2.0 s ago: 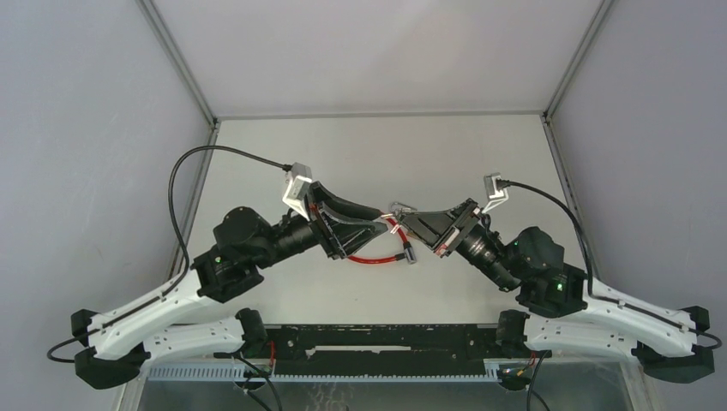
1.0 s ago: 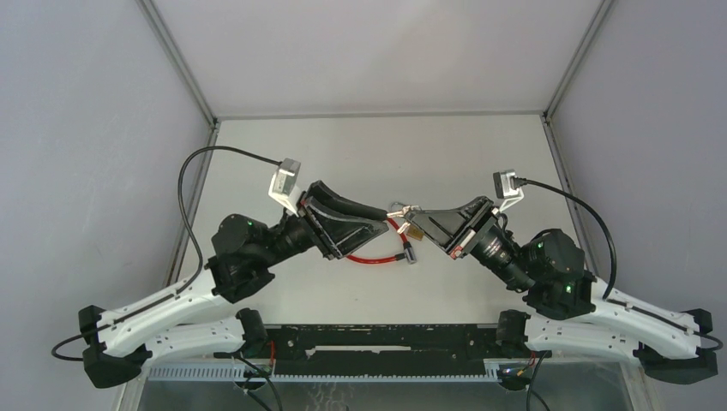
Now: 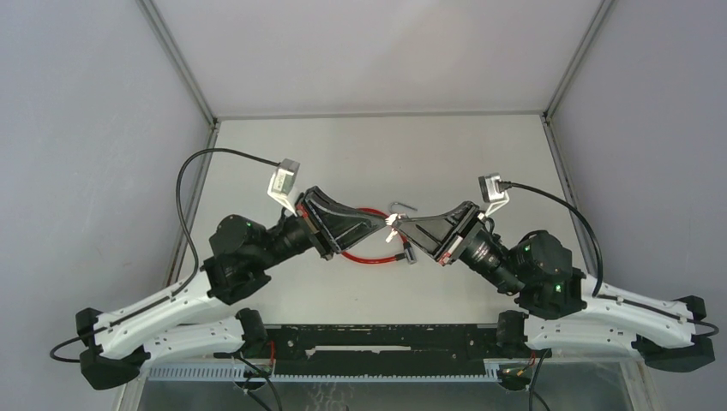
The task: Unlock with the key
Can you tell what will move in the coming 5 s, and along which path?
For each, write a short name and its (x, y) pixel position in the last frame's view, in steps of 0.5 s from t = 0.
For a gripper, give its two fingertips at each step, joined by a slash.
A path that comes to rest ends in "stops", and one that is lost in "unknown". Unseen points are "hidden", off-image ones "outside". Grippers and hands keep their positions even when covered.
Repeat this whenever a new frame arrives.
small silver keys on a ring: (393, 227) (391, 229) (391, 244) (389, 248) (387, 249) (386, 249) (389, 247) (390, 249) (392, 252) (402, 253) (421, 253)
robot's left gripper: (384, 218)/(384, 218) (383, 222)/(383, 222) (381, 240)/(381, 240) (380, 242)/(380, 242) (379, 244)/(379, 244) (379, 244)/(379, 244) (383, 243)/(383, 243) (385, 242)/(385, 242) (386, 243)/(386, 243) (367, 221)/(385, 242) (331, 205)/(360, 231)
robot's right gripper: (393, 223)/(393, 223) (428, 222)/(435, 218) (398, 241)/(408, 227) (389, 250)/(395, 237) (388, 252)/(392, 239) (387, 252)/(390, 239) (384, 252)/(387, 240) (386, 247)/(387, 244) (389, 245)/(389, 245) (398, 247)/(398, 247) (421, 245)/(421, 245)

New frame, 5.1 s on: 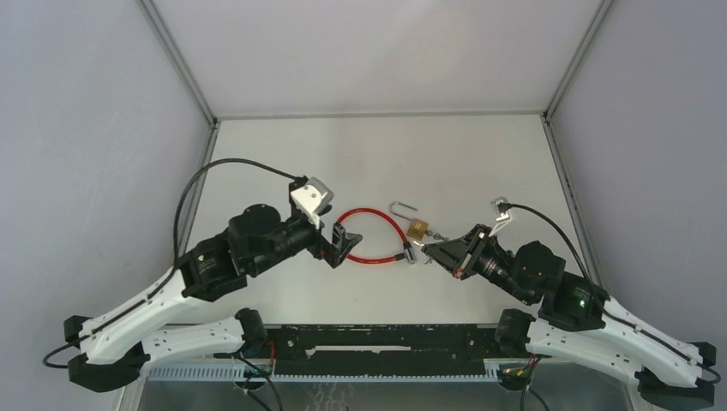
red cable lock: (375, 237) (375, 237) (375, 237) (375, 237) (375, 237) (375, 237) (374, 236) (370, 238) (364, 243) (363, 247) (363, 249)
small silver keys on a ring: (425, 253) (440, 261) (444, 268) (449, 273) (453, 275) (455, 276) (456, 276) (447, 274) (432, 270) (421, 263) (414, 258)
robot's left gripper: (333, 207)/(361, 234) (351, 221)/(368, 250) (383, 227)/(393, 253) (394, 234)/(401, 260) (398, 238)/(405, 261) (400, 247)/(406, 266) (403, 253)/(405, 257) (397, 257)/(397, 257) (394, 244)/(394, 244) stops
robot's right gripper: (425, 246)/(425, 246) (441, 255)/(441, 255) (446, 264)/(446, 264) (452, 271)/(452, 271) (455, 270)/(455, 270) (458, 271)/(458, 271) (458, 271)/(458, 271) (457, 269)/(457, 269) (435, 266)/(435, 266) (423, 261)/(423, 261) (416, 256)/(416, 256)

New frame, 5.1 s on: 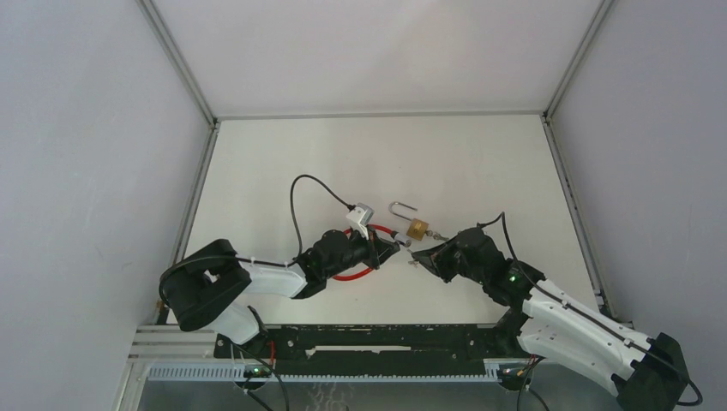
robot's left gripper: (397, 245)/(397, 245) (397, 245)/(397, 245) (398, 246)/(398, 246) (398, 246)/(398, 246) (398, 247)/(398, 247) (399, 249)/(399, 249) (400, 251)/(401, 251) (406, 251)/(406, 251) (410, 252)/(410, 252) (411, 252)/(411, 252) (411, 260)/(411, 261)

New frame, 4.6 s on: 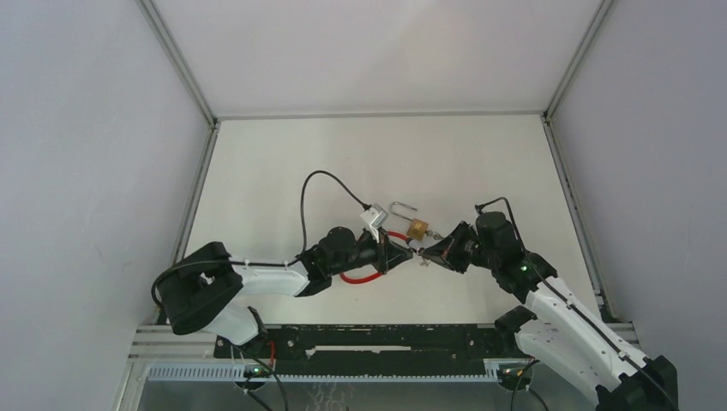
red cable lock: (376, 255) (373, 260) (371, 262) (369, 262) (371, 256) (376, 246) (387, 240) (390, 241) (388, 245) (393, 242) (399, 239)
small silver keys on a ring: (424, 259) (421, 266) (418, 266) (414, 263) (410, 252) (408, 243) (409, 240) (410, 243) (411, 246) (419, 241) (428, 233)
robot's left gripper: (412, 254)/(412, 254) (410, 263)/(410, 263) (409, 267)/(409, 267) (405, 263)/(405, 263) (403, 253)/(403, 254) (405, 240)/(405, 240) (409, 237)/(410, 238) (411, 242)/(412, 242) (408, 246)/(408, 246) (413, 261)/(413, 261) (413, 267)/(413, 268)
robot's right gripper: (422, 254)/(422, 254) (420, 263)/(420, 263) (419, 266)/(419, 266) (414, 261)/(414, 261) (408, 251)/(408, 251) (406, 239)/(406, 239) (408, 238)/(408, 238) (413, 239)/(413, 239) (414, 242)/(414, 242) (426, 232)/(426, 232) (431, 228)/(431, 228)

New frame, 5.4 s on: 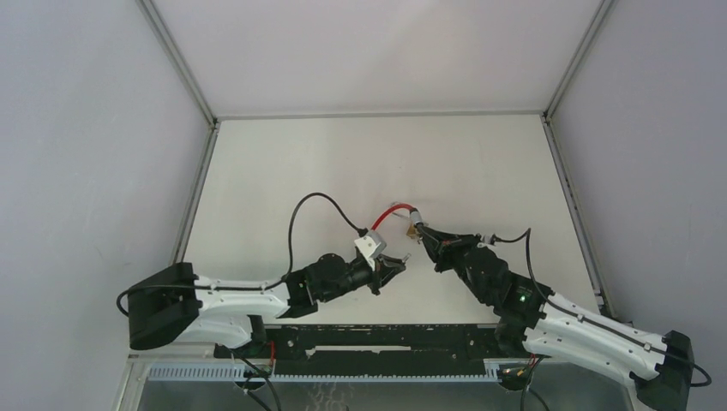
red cable lock: (391, 241) (363, 245) (327, 255) (307, 257) (288, 257) (265, 264) (267, 263) (279, 257) (289, 255) stops
small silver keys on a ring: (418, 233) (399, 242) (375, 248) (359, 235) (321, 205) (263, 193) (243, 200) (229, 202) (223, 204) stops
robot's left gripper: (403, 263)/(403, 263) (370, 261)/(370, 261) (347, 267)/(347, 268) (338, 272)/(338, 272) (337, 274)/(337, 274) (331, 278)/(331, 278) (336, 260)/(337, 260) (363, 228)/(363, 228) (347, 208)/(375, 224) (289, 186)/(323, 192) (251, 207)/(286, 206)
robot's right gripper: (420, 228)/(420, 228) (401, 235)/(401, 235) (378, 245)/(378, 245) (359, 249)/(360, 250) (370, 254)/(382, 263) (395, 243)/(416, 256) (428, 249)/(449, 263) (453, 260)/(473, 275) (462, 260)/(481, 276) (459, 237)/(487, 251) (479, 209)/(512, 225)

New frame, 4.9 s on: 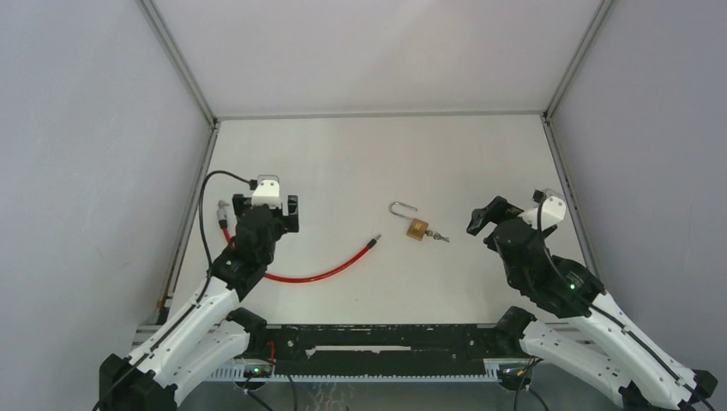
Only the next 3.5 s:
robot's left gripper: (254, 205)/(289, 205) (234, 210)/(266, 203) (228, 207)/(258, 198) (233, 201)/(263, 194) stops
robot's right gripper: (478, 211)/(510, 226) (482, 206)/(516, 216) (480, 212)/(512, 214) (476, 204)/(506, 206) (477, 199)/(506, 201) stops

